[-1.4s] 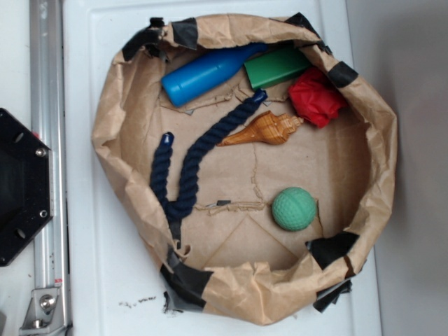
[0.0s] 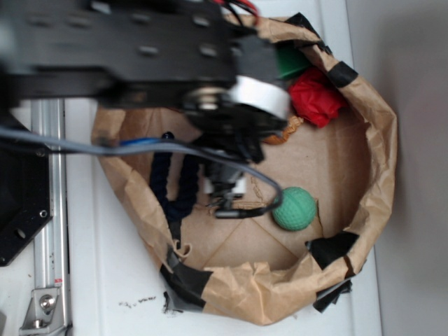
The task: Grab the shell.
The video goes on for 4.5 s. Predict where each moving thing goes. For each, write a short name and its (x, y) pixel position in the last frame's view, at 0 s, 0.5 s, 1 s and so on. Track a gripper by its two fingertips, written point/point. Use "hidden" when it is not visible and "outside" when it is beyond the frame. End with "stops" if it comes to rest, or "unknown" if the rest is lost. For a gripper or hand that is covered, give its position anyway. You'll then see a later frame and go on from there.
orange-brown spiral shell: (265, 130) (265, 130) (265, 130) (264, 148) (270, 172) (272, 179) stops
green dimpled ball: (294, 209) (294, 209) (294, 209) (294, 209) (277, 215) (272, 217) (279, 215) (285, 214) (283, 218) (281, 218)
black robot gripper: (231, 120)/(225, 186) (273, 105)/(269, 164) (277, 102)/(266, 159) (264, 122)/(249, 174) (255, 147)/(238, 197) (250, 149)/(234, 203) (250, 138)/(257, 201) (241, 124)/(296, 191) (251, 147)/(297, 204) (269, 158)/(293, 200)

